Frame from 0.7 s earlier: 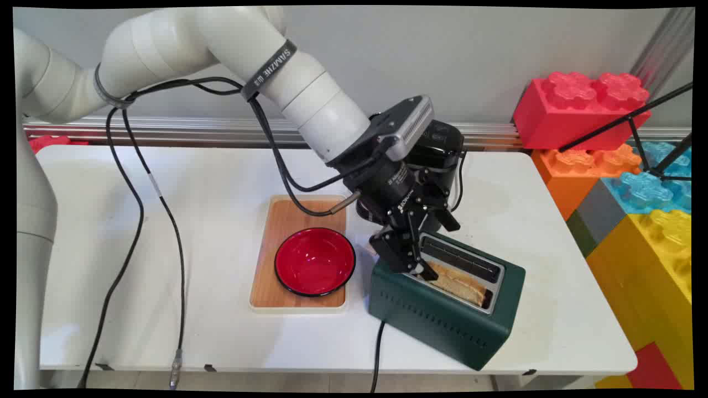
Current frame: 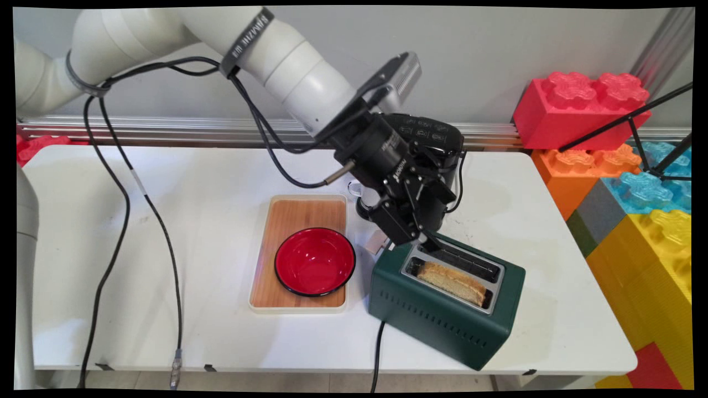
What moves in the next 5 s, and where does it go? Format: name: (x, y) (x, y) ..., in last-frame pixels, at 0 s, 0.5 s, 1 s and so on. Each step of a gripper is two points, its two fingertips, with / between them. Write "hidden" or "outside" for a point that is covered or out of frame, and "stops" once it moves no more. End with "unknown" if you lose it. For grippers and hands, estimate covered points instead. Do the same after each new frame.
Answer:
beige toaster lever: (377, 242) (377, 242) (377, 242) (377, 242) (377, 242) (377, 242) (377, 242) (376, 245) (374, 251) (372, 255) (371, 259)
black robot gripper: (434, 247)/(451, 199) (412, 238)/(426, 193) (391, 231)/(403, 189) (375, 234)/(387, 200) (375, 227)/(378, 221) (376, 233)/(379, 228) (376, 239)/(379, 234) (379, 243)/(382, 239) (377, 247)/(380, 243) (376, 251)/(379, 246) (375, 255)/(378, 251)

